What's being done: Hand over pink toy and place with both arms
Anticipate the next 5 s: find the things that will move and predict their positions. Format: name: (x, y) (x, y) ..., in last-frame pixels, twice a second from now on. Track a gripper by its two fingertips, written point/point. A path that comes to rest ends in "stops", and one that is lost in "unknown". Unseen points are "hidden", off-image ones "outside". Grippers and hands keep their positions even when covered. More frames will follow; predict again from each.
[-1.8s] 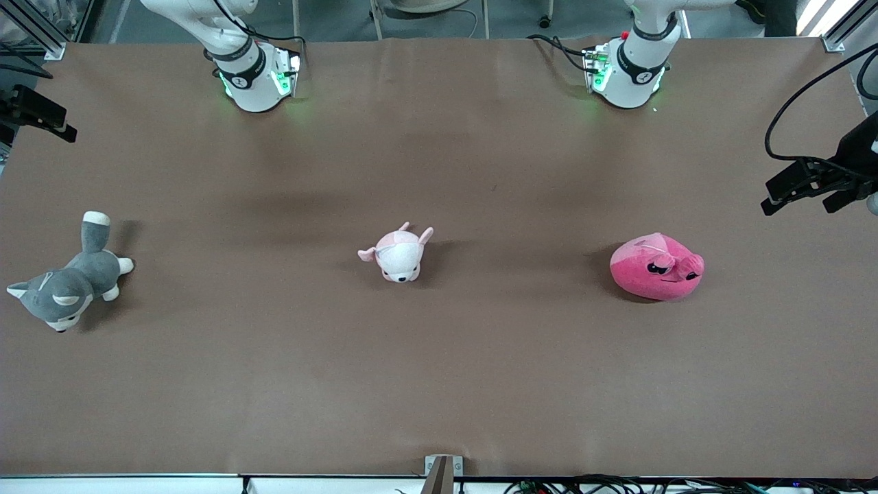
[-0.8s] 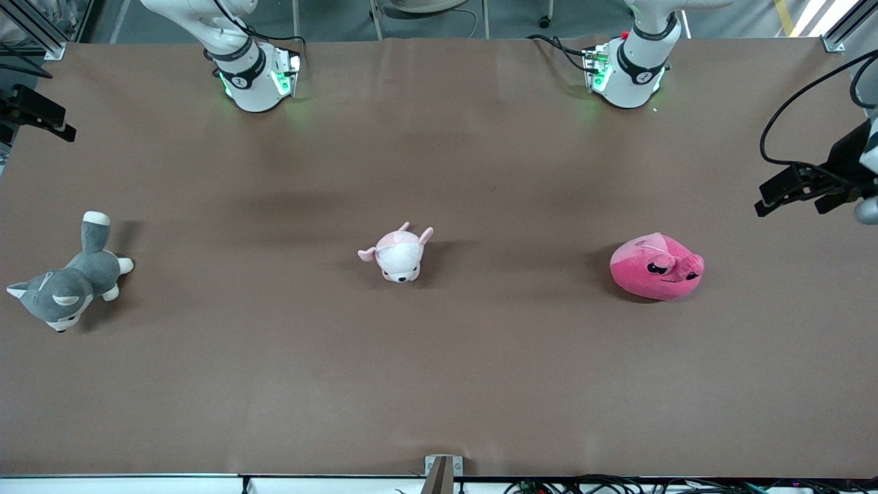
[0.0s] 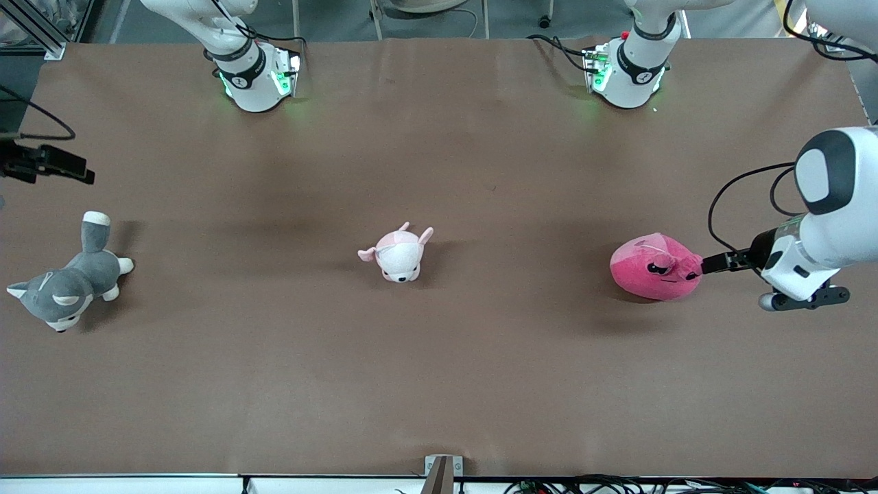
round bright pink plush toy: (657, 268) (657, 268) (657, 268) (656, 268) (660, 263) (610, 240) (514, 209) (420, 193) (409, 185) (406, 188) (372, 188)
robot's left gripper: (707, 269)/(748, 263) (693, 275)/(733, 269) (684, 271)/(719, 266) (683, 269)/(702, 265) (692, 265)/(695, 264) (646, 238)/(650, 237) (525, 190)/(530, 188) (429, 173)/(433, 172) (412, 166)/(416, 165) stops
robot's right gripper: (36, 178)/(90, 178) (35, 203)/(86, 206) (34, 203)/(85, 207) (57, 197)/(104, 214) (86, 193)/(129, 218) (140, 187)/(172, 222) (254, 171)/(272, 214) (338, 140)/(351, 185) (360, 143)/(373, 187) (370, 152)/(381, 190) (375, 168)/(379, 178)

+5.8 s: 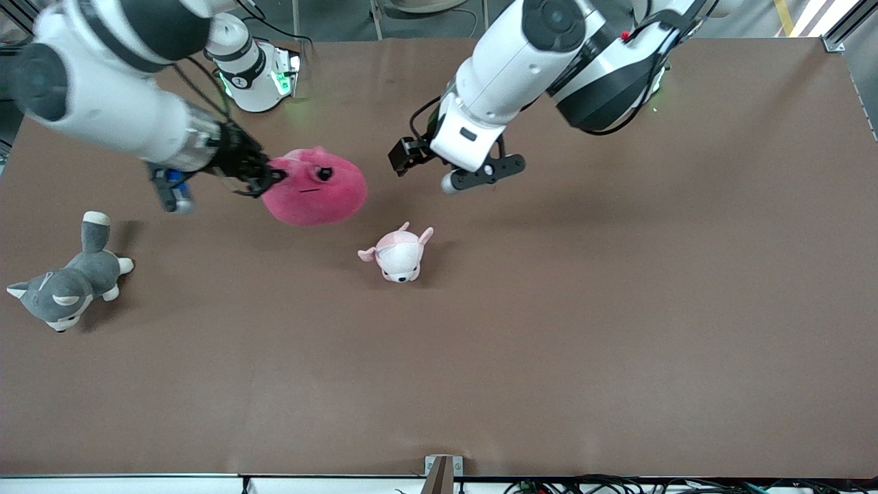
round bright pink plush toy: (314, 188) (237, 217) (230, 233) stops
robot's left gripper: (400, 170)/(439, 160) (508, 163)/(558, 153) (694, 172)/(746, 168) (734, 162)/(789, 160) (752, 158)/(809, 157) (753, 161)/(811, 161) (755, 161)/(812, 161) stops
robot's right gripper: (282, 170)/(285, 176) (205, 203)/(207, 206) (201, 219)/(204, 222) (178, 223)/(195, 240) (112, 233)/(150, 243) (57, 216)/(105, 221) (39, 215)/(91, 219) (53, 205)/(104, 208) (38, 168)/(92, 171) (25, 130)/(80, 133) (22, 126)/(78, 129)

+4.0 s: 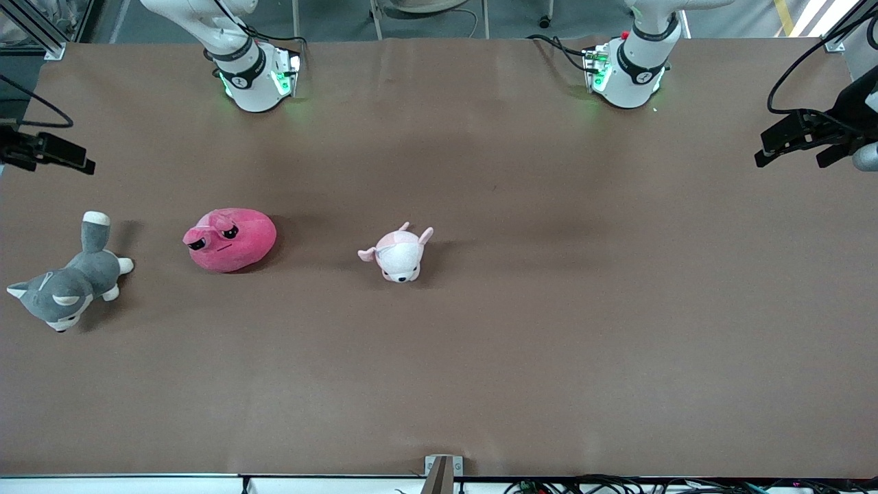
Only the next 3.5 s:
robot's left gripper: (759, 162)/(816, 162) (759, 162)/(816, 162) (760, 162)/(817, 162) (766, 168)/(823, 168) (767, 169)/(825, 169) (775, 176)/(835, 175) stops
robot's right gripper: (37, 166)/(91, 169) (24, 128)/(80, 131) (22, 126)/(79, 129) (27, 129)/(84, 131) (26, 129)/(83, 132) stops

